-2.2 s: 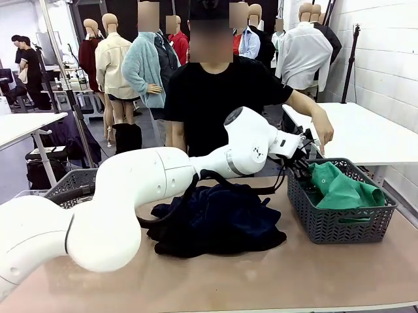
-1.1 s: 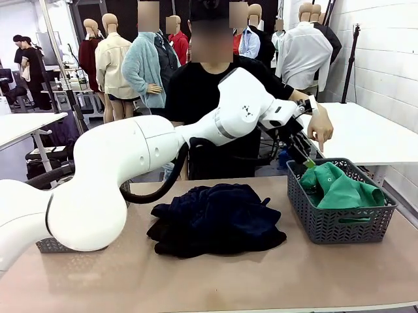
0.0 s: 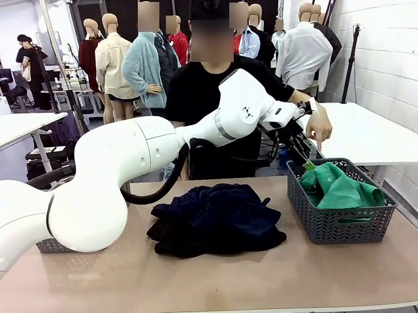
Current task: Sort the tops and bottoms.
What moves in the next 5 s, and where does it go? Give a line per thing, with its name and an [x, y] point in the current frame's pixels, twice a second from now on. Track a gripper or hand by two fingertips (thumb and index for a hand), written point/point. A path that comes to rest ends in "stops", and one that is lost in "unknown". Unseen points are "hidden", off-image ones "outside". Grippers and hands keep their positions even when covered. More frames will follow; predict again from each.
hand on the right: [311, 138]/[320, 151] [301, 136]/[308, 143] [284, 150]/[290, 155] [266, 176]/[270, 183] [259, 186]/[263, 195] [261, 187]/[265, 195] [264, 187]/[268, 196] [266, 187]/[270, 196] [263, 187]/[267, 196] [261, 187]/[265, 196] [259, 187]/[263, 196]
robot's left gripper: [318, 170]/[314, 152] [268, 109]/[261, 90] [196, 67]/[178, 52] [166, 99]/[143, 89] [167, 102]/[143, 92] [123, 102]/[95, 94] [32, 137]/outside [31, 143]/outside stops
robot's right gripper: outside outside outside outside outside outside outside outside outside [343, 84]/[312, 94] [281, 143]/[263, 158]

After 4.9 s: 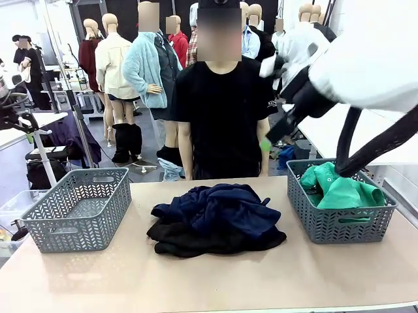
navy shirt: [228, 209] [228, 209] [228, 209] [228, 209] [228, 209] [228, 209] [228, 209] [228, 209] [229, 209] [229, 205] [232, 192]
robot's right gripper: [281, 132]/[263, 146] [281, 140]/[263, 155] [277, 140]/[260, 156] [241, 165]/[232, 180] [224, 179]/[217, 192] [221, 188]/[215, 199] [219, 195]/[213, 206] [219, 198]/[214, 206] [217, 202]/[216, 204] [217, 197]/[217, 198] [220, 152]/[219, 153]

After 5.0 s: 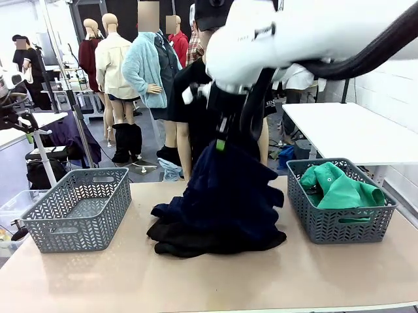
navy shirt: [232, 192] [231, 147] [240, 110] [238, 103] [239, 103] [240, 104] [240, 104] [239, 104] [240, 104] [241, 102] [296, 81]
hand on the right: [258, 187]/[262, 196] [258, 187]/[262, 196] [258, 187]/[262, 195] [267, 179]/[272, 188] [290, 163]/[296, 173] [312, 147]/[321, 158] [313, 143]/[324, 153] [312, 143]/[323, 151] [308, 139]/[317, 150] [308, 139]/[315, 149] [312, 139]/[319, 151]
robot's right gripper: [220, 152]/[219, 153] [229, 77]/[228, 78] [234, 20]/[234, 21] [234, 22]/[233, 23] [234, 22]/[233, 23] [234, 22]/[233, 23] [234, 22]/[233, 23] [234, 22]/[233, 23] [234, 22]/[233, 23] [237, 20]/[237, 21] outside

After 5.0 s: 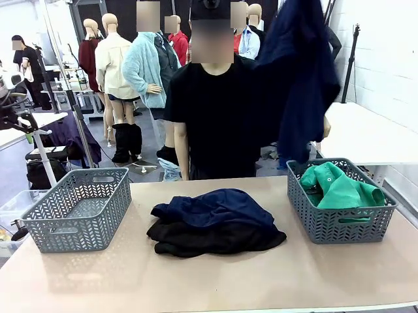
green shirt: [342, 192] [342, 192] [342, 192] [342, 194] [342, 196] [342, 197] [342, 200] stops
navy shirt: [296, 81] [355, 88] [333, 136] [334, 149] [336, 163] [338, 171] [337, 180] stops
hand on the right: [312, 139]/[319, 151] [310, 137]/[317, 146] [308, 134]/[317, 143] [307, 133]/[316, 143] [306, 132]/[315, 142] [306, 132]/[317, 143] [307, 132]/[317, 143] [307, 132]/[318, 143] [306, 131]/[317, 140] [266, 164]/[272, 169] [261, 181]/[266, 189]
robot's right gripper: outside [351, 19]/[349, 20] [348, 76]/[347, 76] [341, 127]/[340, 128] [341, 123]/[340, 123] [344, 141]/[343, 141] [330, 176]/[329, 176] [331, 175]/[328, 176] [345, 159]/[330, 164] [356, 138]/[331, 147] [355, 141]/[331, 150]

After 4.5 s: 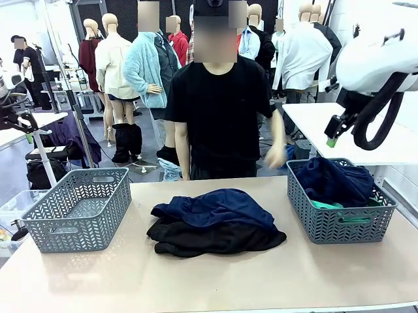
hand on the right: [266, 164]/[272, 169] [261, 181]/[266, 189] [260, 185]/[264, 193] stops
robot's left gripper: [30, 143]/outside [30, 143]/outside [30, 143]/outside [30, 143]/outside [88, 126]/[57, 131] [144, 157]/[121, 153] [139, 146]/[115, 143] [186, 172]/[169, 164] [200, 198]/[189, 186] [201, 198]/[190, 186] [205, 207]/[196, 195]
robot's right gripper: [356, 138]/[331, 147] [355, 141]/[331, 150] [376, 139]/[349, 147] outside outside stops

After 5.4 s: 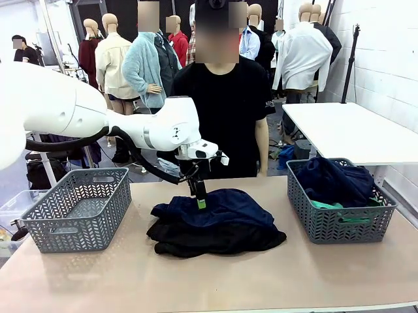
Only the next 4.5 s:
navy shorts: [215, 209] [215, 209] [215, 209] [215, 209] [214, 207] [213, 196] [217, 165] [221, 122] [226, 110] [221, 112]
hand on the right: [257, 186]/[262, 194] [257, 186]/[262, 194] [257, 186]/[262, 194] [258, 186]/[262, 194] [258, 186]/[263, 194] [258, 186]/[263, 194] [258, 186]/[263, 194] [257, 186]/[262, 194] [257, 185]/[262, 194] [254, 177]/[261, 186]
robot's left gripper: [204, 210]/[197, 198] [202, 214]/[195, 201] [201, 214]/[197, 204] [201, 211]/[199, 207] [203, 203]/[203, 202] [207, 177]/[206, 176] [212, 126]/[211, 125] [216, 65]/[215, 64] [217, 41]/[216, 39] [217, 46]/[216, 45]

